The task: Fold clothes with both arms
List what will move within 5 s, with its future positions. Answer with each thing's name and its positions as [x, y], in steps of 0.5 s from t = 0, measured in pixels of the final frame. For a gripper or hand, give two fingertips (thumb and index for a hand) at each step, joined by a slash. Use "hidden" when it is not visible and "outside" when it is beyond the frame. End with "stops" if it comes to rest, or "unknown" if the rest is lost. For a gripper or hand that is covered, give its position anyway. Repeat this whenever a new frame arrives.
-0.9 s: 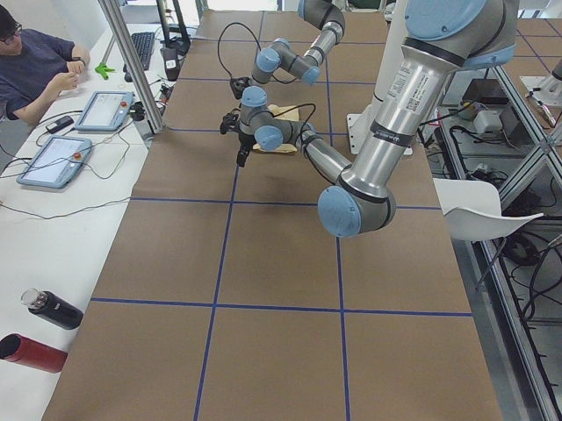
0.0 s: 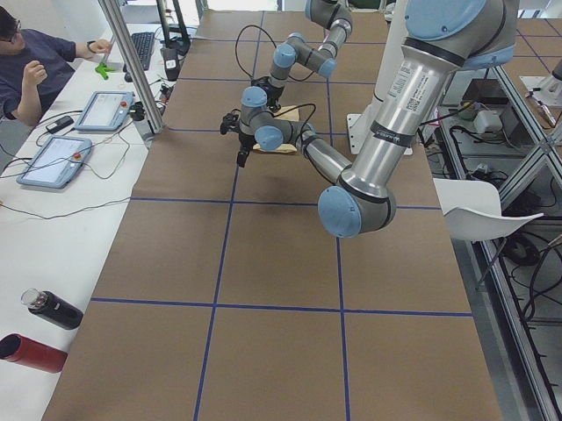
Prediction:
hand on the left: [39, 62]/[43, 67] [47, 67]/[51, 72] [54, 71]/[59, 76] [54, 65]/[58, 71] [55, 66]/[60, 71] [57, 69]/[62, 74] [59, 69]/[64, 74] [59, 68]/[65, 73] [60, 67]/[66, 71] [53, 65]/[58, 69] [48, 64]/[54, 68]
hand on the right: [105, 50]/[112, 46] [131, 55]/[137, 53] [146, 60]/[152, 60] [69, 60]/[72, 63] [54, 63]/[56, 67] [59, 65]/[62, 70] stops
robot's left gripper: [242, 166]/[250, 150] [242, 166]/[250, 150] [242, 166]/[250, 151] [242, 166]/[250, 150] [242, 165]/[250, 150] [242, 162]/[251, 146] [236, 161]/[247, 145] [210, 175]/[227, 161] [207, 229]/[227, 208] [238, 268]/[252, 241] [252, 273]/[265, 245]
robot's right gripper: [269, 115]/[266, 109] [270, 115]/[267, 110] [264, 109]/[264, 109] [254, 107]/[253, 107] [250, 113]/[246, 104] [246, 98]/[241, 84] [246, 61]/[243, 49] [256, 28]/[251, 17] [280, 1]/outside [290, 1]/outside [286, 12]/[286, 4]

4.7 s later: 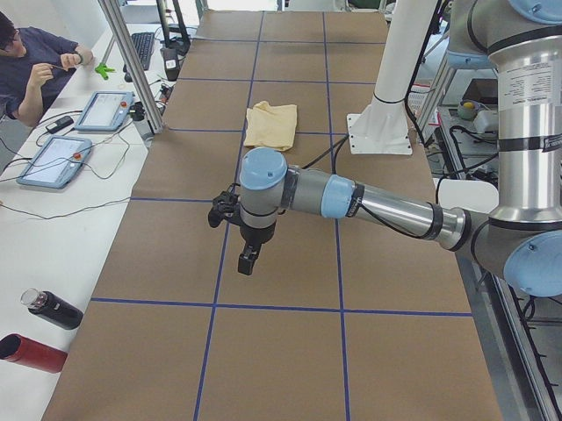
hand on the left: [48, 64]/[54, 68] [48, 64]/[54, 68] [48, 63]/[54, 68] [49, 63]/[54, 68] [50, 63]/[55, 68] [51, 62]/[56, 68] [49, 62]/[54, 67] [46, 62]/[51, 67] [51, 63]/[56, 67] [56, 66]/[61, 70] [59, 70]/[64, 74]
hand on the right: [62, 63]/[66, 68] [60, 63]/[63, 68] [57, 63]/[59, 68] [54, 63]/[56, 67] [52, 61]/[51, 65] [49, 59]/[47, 63] [50, 60]/[48, 64] [53, 62]/[52, 67] [52, 60]/[50, 64] [56, 62]/[56, 67] [62, 66]/[65, 71]
robot's left gripper: [248, 272]/[261, 244] [253, 273]/[265, 244] [257, 286]/[267, 256] [270, 305]/[278, 274] [274, 298]/[283, 267] [272, 295]/[282, 264] stops

